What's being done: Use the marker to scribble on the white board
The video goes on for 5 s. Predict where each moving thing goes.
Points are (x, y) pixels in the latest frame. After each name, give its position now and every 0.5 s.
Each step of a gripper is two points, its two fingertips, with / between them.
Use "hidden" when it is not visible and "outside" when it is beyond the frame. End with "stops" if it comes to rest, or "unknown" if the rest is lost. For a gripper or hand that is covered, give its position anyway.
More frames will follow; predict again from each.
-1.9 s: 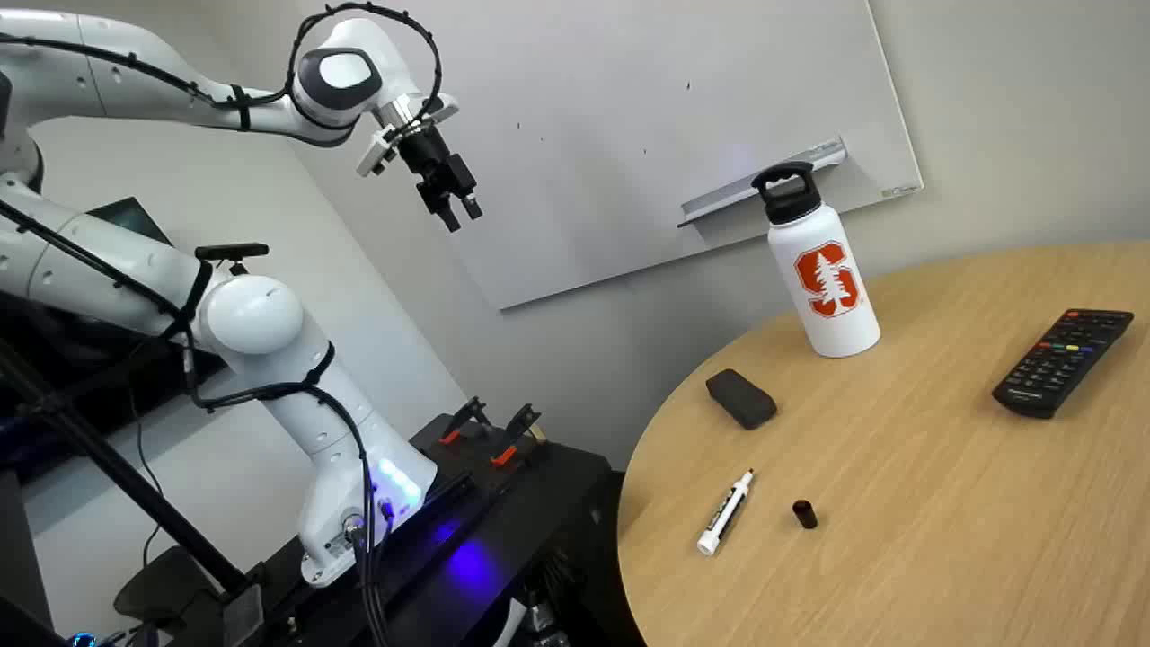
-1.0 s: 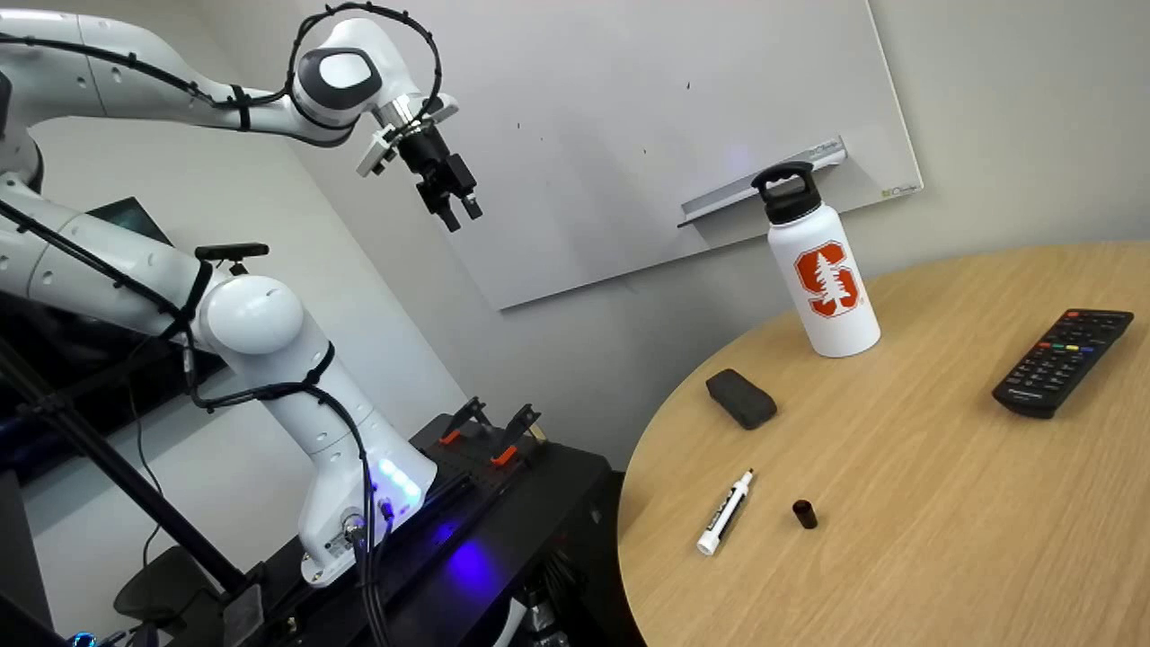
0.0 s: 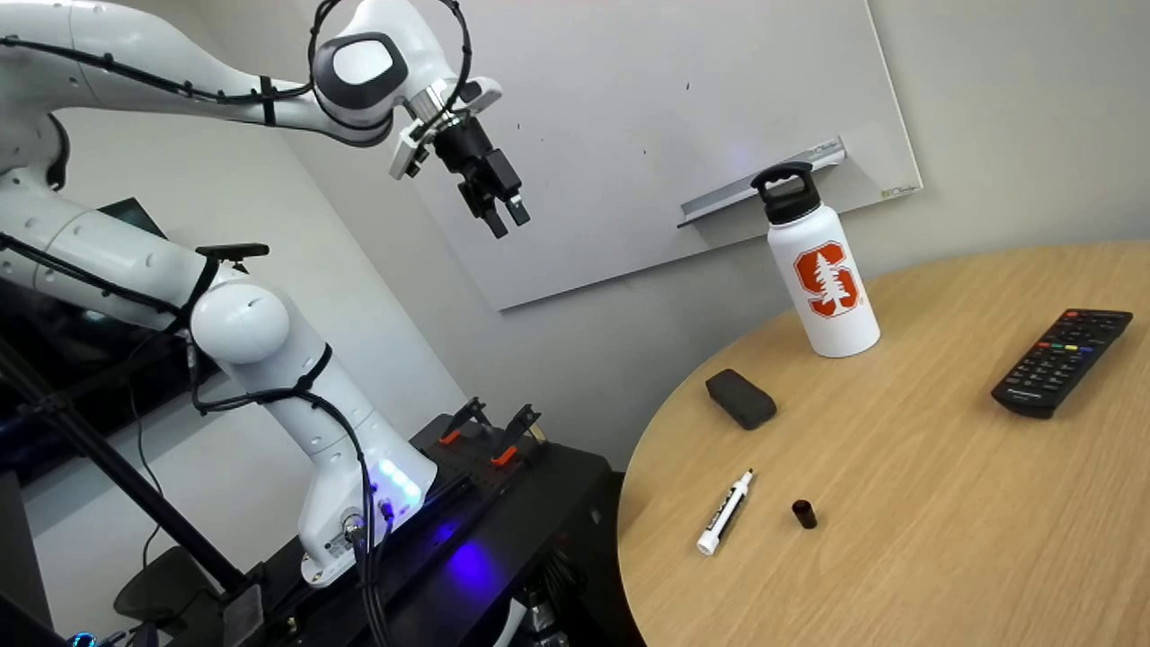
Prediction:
gripper: (526, 222)/(505, 235) (570, 274)/(545, 279) (575, 277)/(549, 283) (616, 302)/(574, 317) (644, 396)/(595, 393) (655, 402)/(606, 399) (672, 417)/(623, 412) (714, 473)/(658, 461) (715, 471)/(659, 461) (719, 478)/(660, 470) (731, 512)/(669, 501)

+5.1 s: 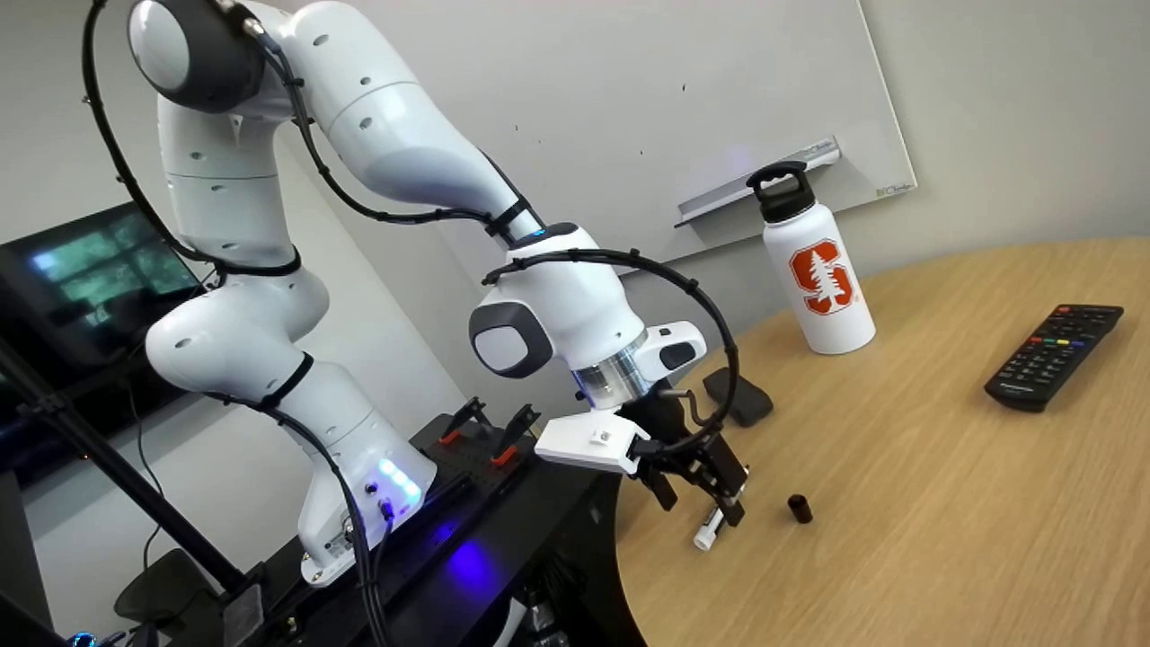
white dry-erase marker: (724, 512) (724, 512) (730, 512) (719, 507) (675, 446) (667, 390) (670, 333) (680, 267) (691, 201) (689, 160) (678, 135)
gripper: (735, 519)/(673, 507) (744, 533)/(686, 522) (735, 537)/(714, 533) (724, 532)/(709, 530) (676, 470)/(663, 473) (670, 371)/(659, 377) (671, 366)/(661, 373) (680, 295)/(670, 305) (705, 197)/(697, 210) (705, 174)/(697, 188) (689, 141)/(682, 154)

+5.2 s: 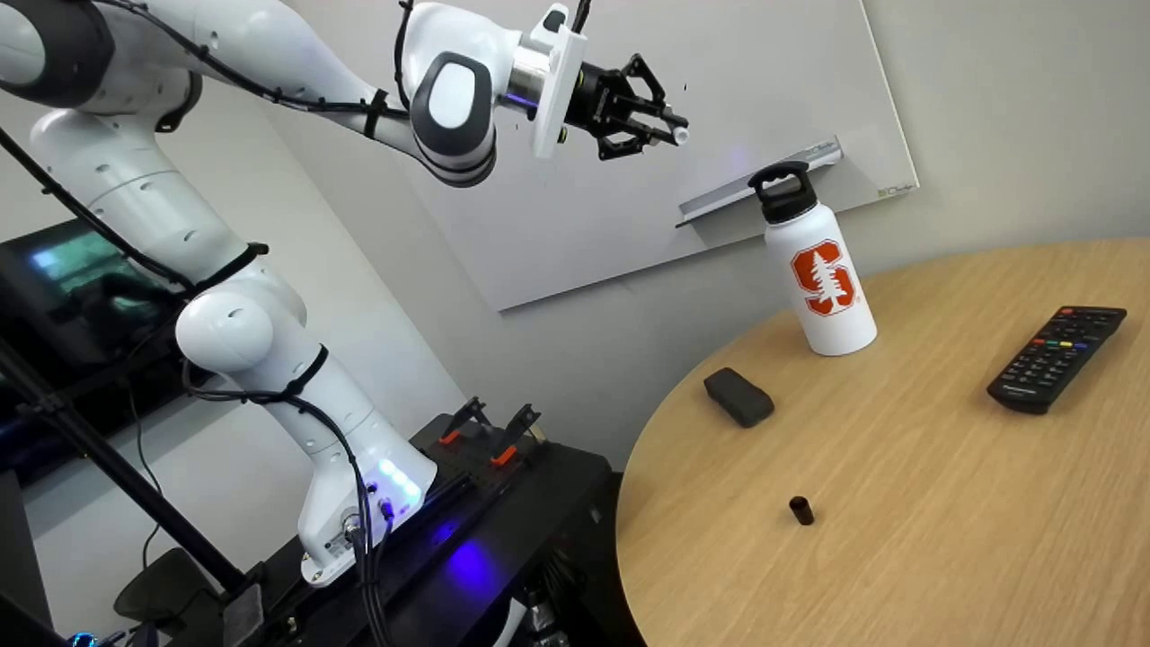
white dry-erase marker: (674, 126) (637, 58) (594, 69) (581, 60) (582, 51) (586, 44) (600, 44) (615, 42) (627, 42) (628, 46) (635, 57)
gripper: (685, 123)/(679, 137) (651, 46)/(648, 63) (601, 67)/(600, 82) (594, 59)/(593, 73) (587, 32)/(588, 46) (598, 36)/(598, 50) (603, 38)/(604, 52) (625, 40)/(626, 54) (634, 36)/(634, 49) (634, 37)/(635, 50) (642, 55)/(642, 67)

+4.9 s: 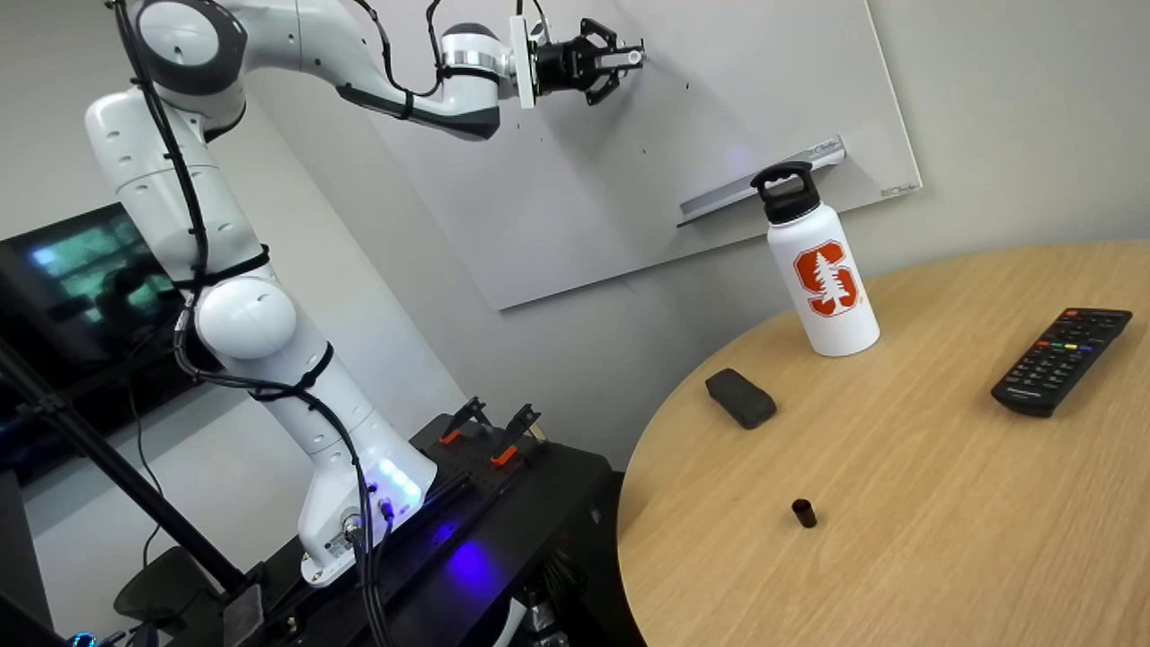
white dry-erase marker: (634, 58) (642, 53) (647, 36) (657, 31) (666, 27) (680, 37) (690, 45) (685, 26) (685, 47) (643, 40) (604, 65)
gripper: (640, 52)/(640, 65) (649, 47)/(649, 60) (655, 29)/(655, 43) (673, 55)/(673, 68) (675, 22)/(675, 37) (689, 38)/(688, 52) (699, 36)/(698, 50) (691, 15)/(690, 29) (692, 42)/(691, 56) (655, 35)/(653, 50) (617, 63)/(612, 78)

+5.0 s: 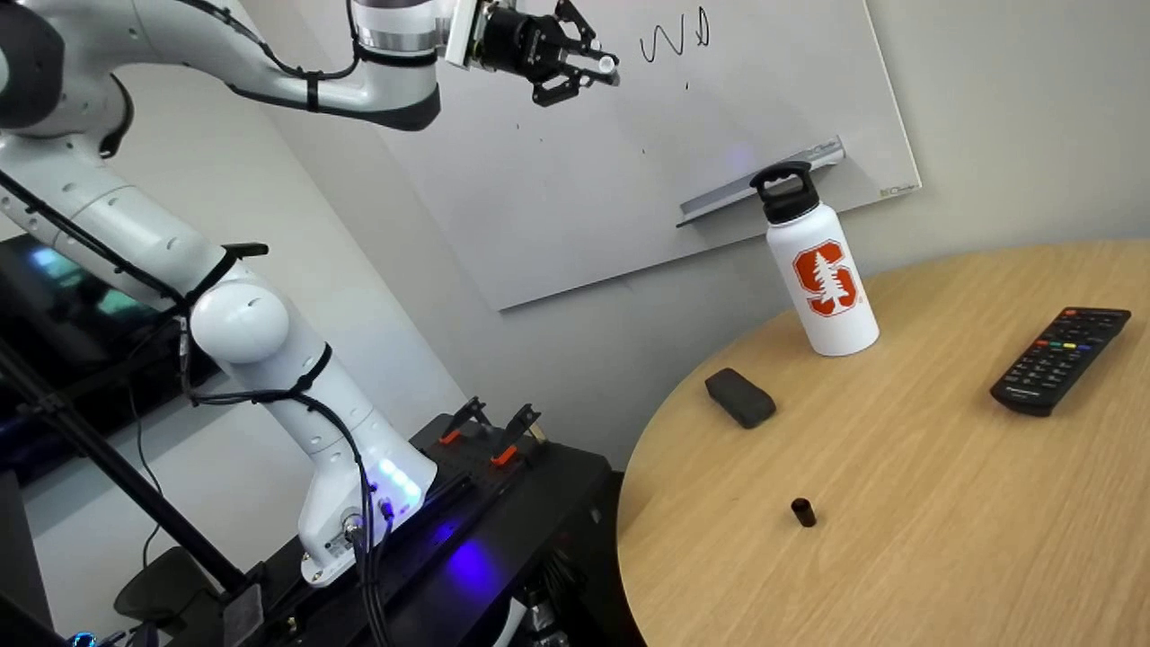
white dry-erase marker: (604, 65) (592, 78) (605, 119) (627, 219) (645, 291) (661, 302) (676, 341) (709, 405) (770, 471) (787, 478) (783, 484)
black marker cap: (803, 512) (803, 512) (803, 512) (803, 512) (803, 512) (803, 512) (803, 512) (803, 512) (805, 511) (824, 507) (848, 500)
gripper: (617, 63)/(612, 78) (603, 77)/(598, 92) (614, 110)/(607, 125) (646, 235)/(635, 249) (672, 305)/(659, 315) (681, 312)/(667, 322) (691, 353)/(675, 361) (726, 423)/(710, 426) (783, 498)/(765, 497) (816, 490)/(782, 491) (849, 424)/(769, 446)

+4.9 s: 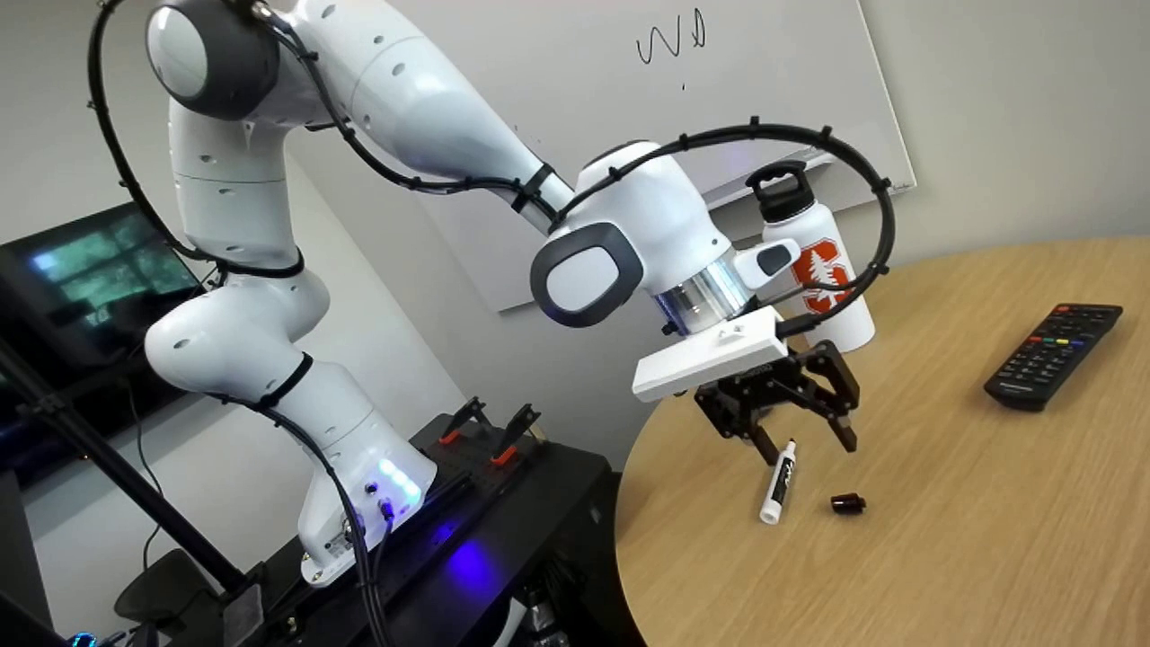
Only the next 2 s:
gripper: (849, 448)/(780, 462) (812, 365)/(732, 402) (757, 329)/(682, 372) (745, 330)/(669, 373) (745, 331)/(669, 374)

